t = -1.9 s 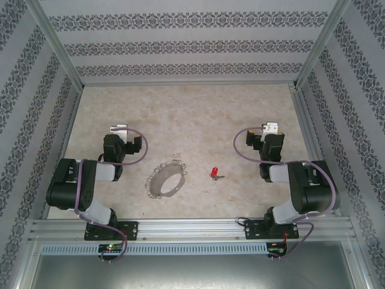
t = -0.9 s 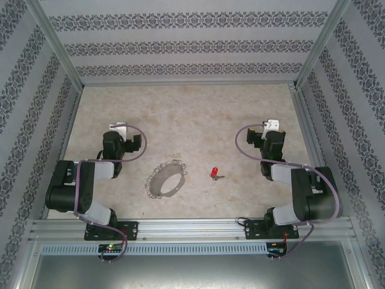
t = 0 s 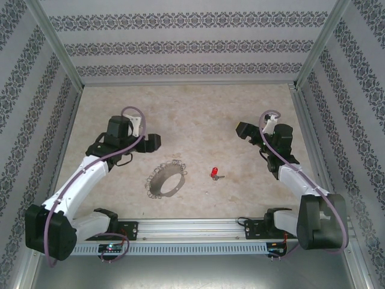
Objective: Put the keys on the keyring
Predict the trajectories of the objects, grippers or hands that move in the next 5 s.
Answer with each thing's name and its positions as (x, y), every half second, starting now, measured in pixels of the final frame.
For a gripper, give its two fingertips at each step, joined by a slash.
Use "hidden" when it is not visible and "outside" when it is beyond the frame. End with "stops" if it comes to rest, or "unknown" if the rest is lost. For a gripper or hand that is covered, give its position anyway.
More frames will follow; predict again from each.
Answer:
metal ring plate with keyrings: (166, 179) (166, 179) (166, 179) (166, 179) (166, 179) (166, 179) (167, 179) (168, 178) (170, 175) (180, 160) (190, 146)
robot's left gripper: (141, 138)/(158, 139) (167, 163)/(180, 170) (183, 166)/(189, 172) (184, 170)/(188, 175) (184, 171)/(188, 176) (183, 173)/(187, 177) (184, 172)/(187, 175) (184, 172)/(185, 173) (187, 163)/(187, 163) (190, 155)/(190, 155) (191, 137)/(191, 137)
robot's right gripper: (239, 124)/(252, 128) (229, 138)/(242, 143) (226, 143)/(239, 147) (226, 142)/(239, 146) (226, 142)/(239, 147) (225, 143)/(239, 147) (225, 143)/(239, 147) (225, 143)/(239, 147) (219, 139)/(232, 143) (209, 141)/(220, 141) (205, 125)/(214, 123)

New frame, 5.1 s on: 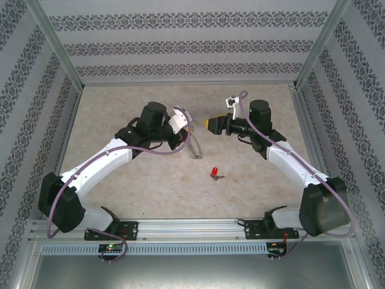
metal ring plate with keyrings: (192, 143) (192, 142) (196, 139) (198, 136) (199, 134) (196, 138) (193, 141) (194, 139) (196, 140) (198, 141) (197, 143)
robot's left gripper: (191, 132)/(191, 132) (194, 121)/(194, 121) (197, 124)/(197, 124) stops
robot's right gripper: (204, 122)/(212, 120) (198, 121)/(202, 117) (201, 119)/(203, 116) (204, 120)/(205, 117) (200, 123)/(201, 121) (202, 122)/(204, 120) (204, 121)/(205, 119) (202, 124)/(203, 121) stops

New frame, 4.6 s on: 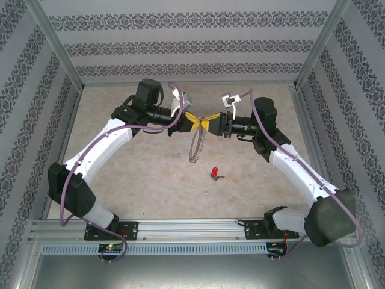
metal ring plate with keyrings: (198, 141) (197, 143) (197, 141) (196, 139) (195, 138) (196, 129) (198, 127) (196, 128) (195, 127) stops
robot's left gripper: (199, 124)/(199, 124) (199, 124)/(199, 124) (199, 125)/(199, 125) (198, 122)/(199, 124) (194, 110)/(196, 114) (193, 108)/(194, 111) (192, 109)/(193, 112) (192, 110)/(193, 112) (194, 111)/(195, 113) (195, 110)/(196, 113) (193, 102)/(194, 107)
robot's right gripper: (202, 123)/(203, 121) (201, 124)/(202, 122) (200, 125)/(200, 124) (200, 124)/(200, 123) (200, 122)/(200, 121) (201, 112)/(201, 112) (202, 108)/(202, 108) stops

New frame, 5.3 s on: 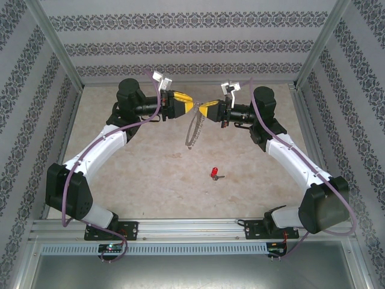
metal ring plate with keyrings: (195, 126) (195, 129) (196, 127) (196, 128) (196, 126) (196, 133) (195, 137) (194, 137) (195, 133) (195, 129) (195, 125)
robot's left gripper: (191, 100)/(192, 104) (192, 104)/(193, 107) (196, 108)/(196, 112) (196, 110)/(196, 110) (196, 107)/(196, 107) (193, 117)/(193, 117) (192, 121)/(192, 121) (193, 121)/(193, 121) (193, 116)/(194, 120) (190, 106)/(191, 110) (192, 102)/(192, 104)
robot's right gripper: (200, 109)/(200, 109) (200, 109)/(200, 109) (200, 109)/(200, 109) (200, 108)/(200, 108) (212, 102)/(214, 99) (202, 114)/(203, 110) (198, 117)/(198, 115) (196, 119)/(196, 118) (196, 118)/(196, 118) (199, 111)/(199, 110) (201, 103)/(201, 103)

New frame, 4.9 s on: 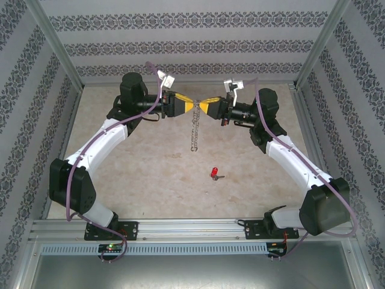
metal ring plate with keyrings: (195, 126) (197, 123) (196, 125) (196, 126) (195, 128) (192, 135) (193, 137) (195, 136) (193, 132) (200, 126) (200, 120)
robot's left gripper: (192, 102)/(192, 105) (193, 99)/(194, 103) (197, 101)/(197, 104) (199, 104)/(199, 104) (195, 109)/(195, 109) (193, 119)/(193, 119) (195, 120)/(195, 120) (195, 120)/(195, 120) (192, 110)/(194, 113) (191, 101)/(192, 103) (196, 101)/(196, 103)
robot's right gripper: (200, 105)/(200, 105) (201, 101)/(201, 100) (201, 100)/(201, 100) (203, 99)/(204, 97) (209, 103)/(210, 101) (199, 115)/(199, 113) (197, 117)/(198, 115) (197, 117)/(197, 117) (199, 113)/(199, 113) (202, 103)/(202, 103) (203, 99)/(203, 99)

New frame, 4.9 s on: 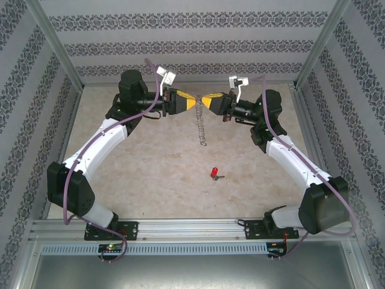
metal ring plate with keyrings: (200, 120) (200, 119) (199, 119) (199, 119) (198, 121) (196, 119) (194, 122) (193, 130) stops
robot's left gripper: (194, 100)/(195, 102) (200, 103)/(200, 104) (200, 100)/(200, 104) (194, 96)/(195, 100) (198, 100)/(199, 102) (198, 101)/(198, 101) (195, 106)/(195, 106) (196, 115)/(196, 115) stops
robot's right gripper: (203, 99)/(203, 99) (203, 99)/(203, 98) (203, 98)/(203, 97) (204, 97)/(204, 97) (202, 99)/(202, 99) (204, 99)/(205, 96) (209, 104)/(210, 102) (199, 112)/(200, 110) (199, 114)/(199, 112) (201, 116)/(202, 115) (202, 116)/(202, 115)

